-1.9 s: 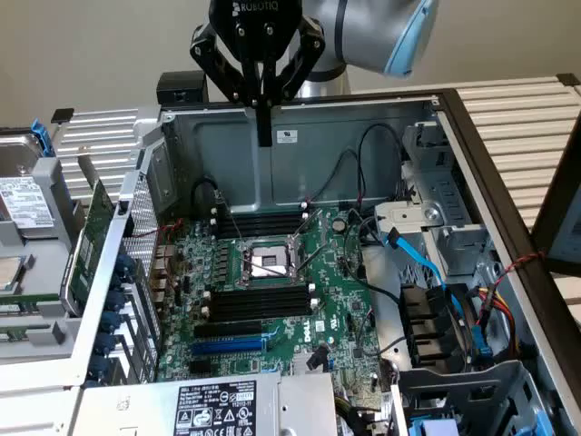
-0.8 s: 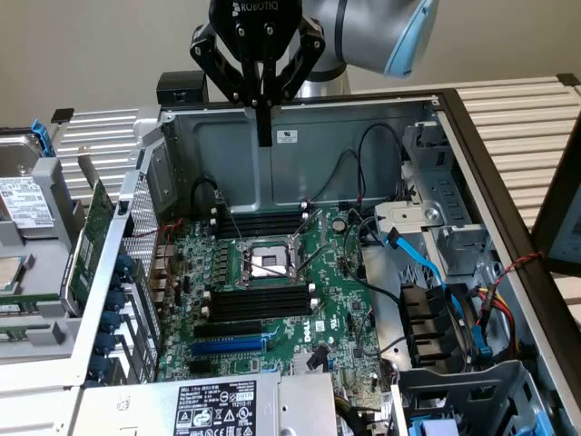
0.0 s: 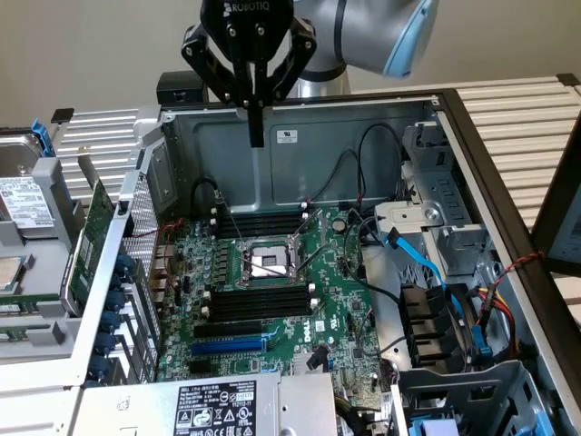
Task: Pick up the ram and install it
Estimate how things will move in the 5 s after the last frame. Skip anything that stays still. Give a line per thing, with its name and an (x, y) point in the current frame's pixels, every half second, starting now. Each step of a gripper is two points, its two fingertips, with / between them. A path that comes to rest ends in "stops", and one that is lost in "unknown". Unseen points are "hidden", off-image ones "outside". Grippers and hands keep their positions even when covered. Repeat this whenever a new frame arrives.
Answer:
black two-finger gripper: (254, 146)/(261, 146) (235, 148)/(242, 148) (215, 150)/(222, 150) (194, 152)/(201, 152) (173, 153)/(179, 153) (151, 155)/(157, 155) (128, 157)/(134, 157) (105, 159)/(112, 159) (83, 161)/(89, 161) (69, 163)/(75, 162) outside

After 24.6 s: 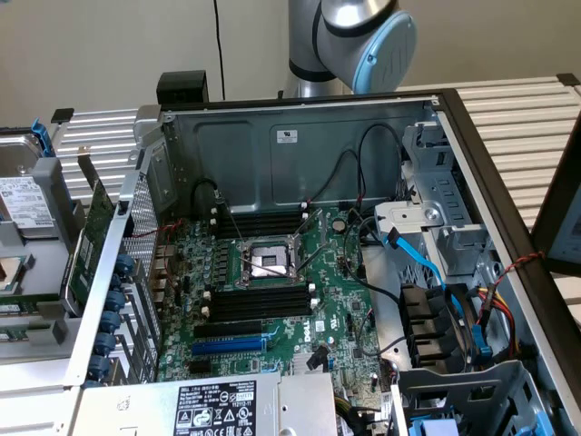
green RAM stick: (16, 333) (16, 333) (16, 333) (16, 333) (16, 333) (16, 333) (16, 333) (16, 333) (16, 333) (16, 331) (11, 319)
black two-finger gripper: outside outside outside (5, 324)/(15, 306) (8, 328)/(18, 309) (12, 333)/(22, 314) (14, 333)/(22, 318) (16, 333)/(21, 322) (18, 333)/(21, 326) (18, 331)/(19, 326) (10, 318)/(12, 314)

